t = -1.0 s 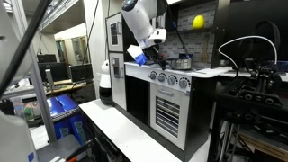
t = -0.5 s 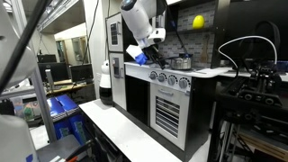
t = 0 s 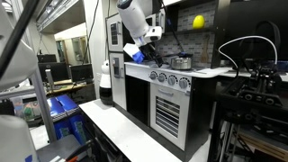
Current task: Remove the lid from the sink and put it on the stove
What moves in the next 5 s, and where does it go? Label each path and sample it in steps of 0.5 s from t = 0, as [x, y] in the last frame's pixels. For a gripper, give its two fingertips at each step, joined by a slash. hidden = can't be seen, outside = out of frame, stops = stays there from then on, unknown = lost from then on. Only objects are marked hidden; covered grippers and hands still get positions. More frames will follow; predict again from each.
gripper: [160, 67]/[151, 60] [156, 65]/[147, 59] [152, 63]/[143, 57] [151, 66]/[140, 61] [155, 66]/[144, 62] [165, 51]/[152, 51] [168, 53]/[155, 52] [162, 68]/[149, 65] [159, 67]/[147, 63] [158, 64]/[146, 60] [158, 64]/[146, 60]

